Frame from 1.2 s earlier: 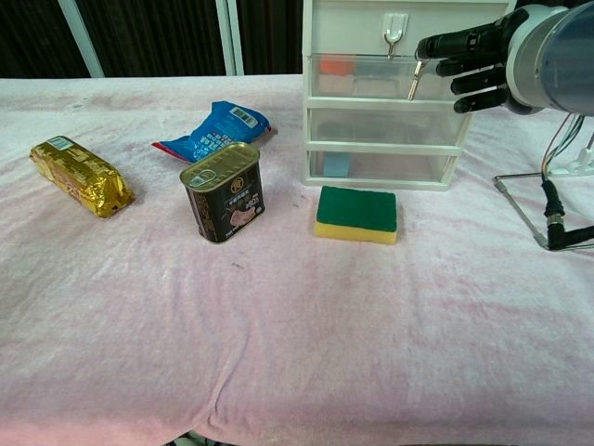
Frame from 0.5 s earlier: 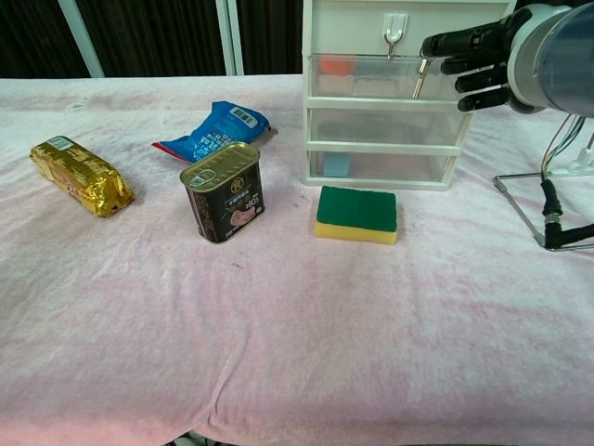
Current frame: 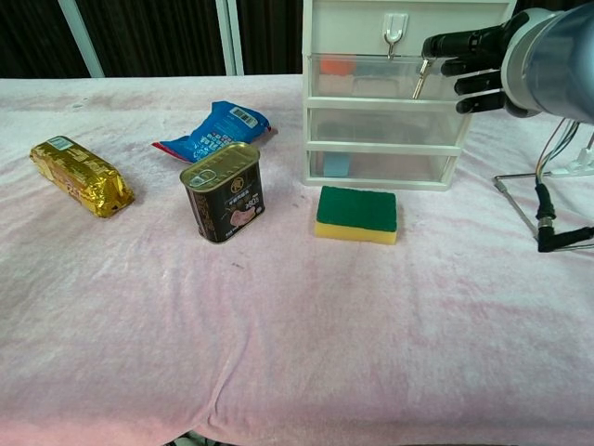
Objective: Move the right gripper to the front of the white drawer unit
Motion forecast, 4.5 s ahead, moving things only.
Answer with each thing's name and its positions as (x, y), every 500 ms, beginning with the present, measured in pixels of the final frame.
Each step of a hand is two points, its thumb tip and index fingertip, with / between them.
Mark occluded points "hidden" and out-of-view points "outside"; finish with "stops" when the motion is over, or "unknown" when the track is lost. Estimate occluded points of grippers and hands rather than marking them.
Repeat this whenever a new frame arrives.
bunch of metal keys: (422, 76) (419, 77) (408, 76) (400, 73) (399, 70) (387, 77) (376, 82) (379, 76) (374, 90) (374, 92)
black five-fingered robot hand: (426, 55)/(428, 47) (421, 54)/(422, 47) (408, 52)/(409, 46) (399, 49)/(399, 44) (397, 47)/(398, 41) (383, 57)/(383, 52) (372, 65)/(370, 60) (375, 54)/(371, 50) (366, 65)/(361, 60) (368, 71)/(363, 64)

